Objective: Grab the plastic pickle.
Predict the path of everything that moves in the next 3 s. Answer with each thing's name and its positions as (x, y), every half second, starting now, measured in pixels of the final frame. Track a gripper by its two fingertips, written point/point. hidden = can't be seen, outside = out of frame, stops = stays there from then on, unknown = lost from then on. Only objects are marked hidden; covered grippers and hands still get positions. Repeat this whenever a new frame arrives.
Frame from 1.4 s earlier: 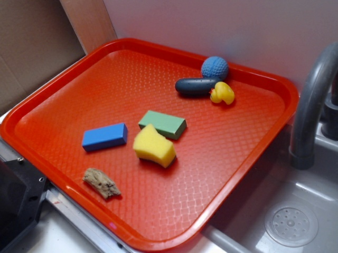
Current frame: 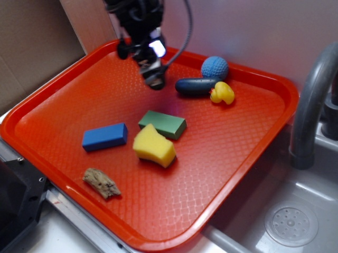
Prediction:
dark green plastic pickle: (198, 86) (199, 87) (200, 88) (202, 89) (202, 87) (166, 91) (99, 32)
blue dimpled ball: (214, 69) (215, 69) (215, 69) (215, 70) (219, 68) (208, 67) (185, 61)
yellow rubber duck: (222, 93) (222, 96) (222, 99) (222, 102) (227, 101) stops
robot's right gripper: (169, 51)/(169, 75) (186, 45)/(189, 69) (185, 56)/(188, 80) (196, 86)/(197, 115) (216, 79)/(218, 99) (192, 92)/(196, 105) (114, 34)/(126, 44)

